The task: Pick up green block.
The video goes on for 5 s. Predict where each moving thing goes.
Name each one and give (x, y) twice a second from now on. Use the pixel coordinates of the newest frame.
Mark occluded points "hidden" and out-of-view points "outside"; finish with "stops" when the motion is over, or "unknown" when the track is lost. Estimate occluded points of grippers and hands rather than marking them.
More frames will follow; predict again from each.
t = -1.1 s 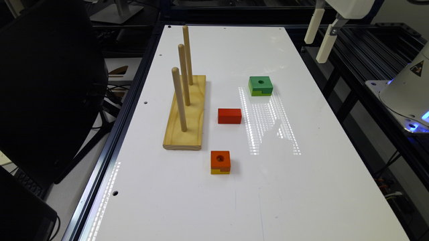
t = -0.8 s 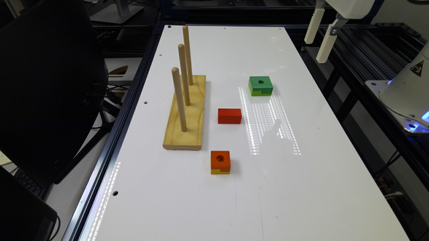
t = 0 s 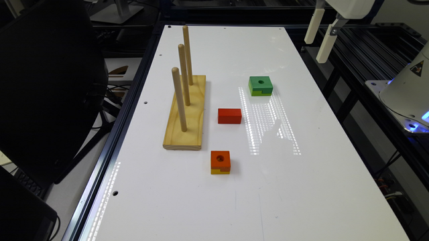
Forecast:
gripper: (314, 49) (314, 49) (314, 48) (309, 43) (294, 43) (284, 42) (278, 61) (276, 63) (275, 61) (275, 64) (270, 74)

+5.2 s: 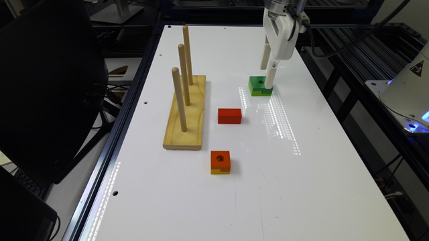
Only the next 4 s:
green block: (261, 86) (261, 86) (261, 86) (261, 86) (261, 86) (260, 84) (261, 70) (266, 59) (270, 50)
gripper: (269, 73) (267, 75) (264, 77) (263, 85) (263, 85) (262, 83) (263, 71) (268, 65) (272, 50)

